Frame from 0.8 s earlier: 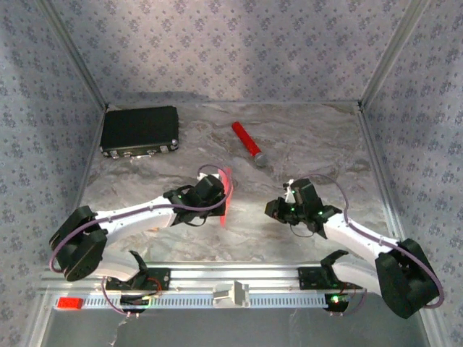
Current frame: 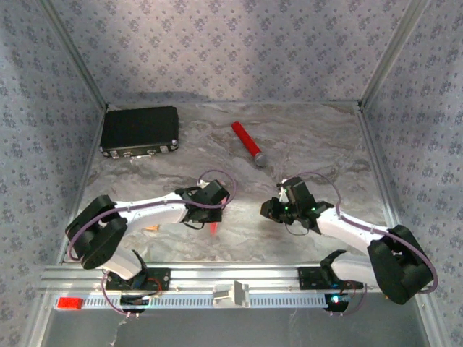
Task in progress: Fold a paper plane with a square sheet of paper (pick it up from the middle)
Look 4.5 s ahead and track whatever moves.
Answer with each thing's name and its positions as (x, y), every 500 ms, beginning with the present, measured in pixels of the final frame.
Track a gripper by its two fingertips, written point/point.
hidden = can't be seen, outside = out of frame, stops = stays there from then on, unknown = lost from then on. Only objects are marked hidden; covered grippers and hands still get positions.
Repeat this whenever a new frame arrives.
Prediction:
robot's left gripper: (213, 214)/(214, 214) (213, 216)/(215, 216) (212, 217)/(216, 218) (213, 219)/(217, 219) (215, 217)/(224, 217) (215, 216)/(226, 216) (214, 209)/(227, 209) (165, 187)/(192, 183) (114, 184)/(140, 175) (123, 173)/(148, 168)
robot's right gripper: (261, 211)/(263, 212) (260, 211)/(263, 212) (260, 211)/(262, 212) (260, 211)/(262, 212) (260, 211)/(262, 212) (260, 210)/(263, 211) (271, 202)/(274, 204) (301, 173)/(323, 178) (313, 175)/(333, 177) (309, 167)/(333, 168)

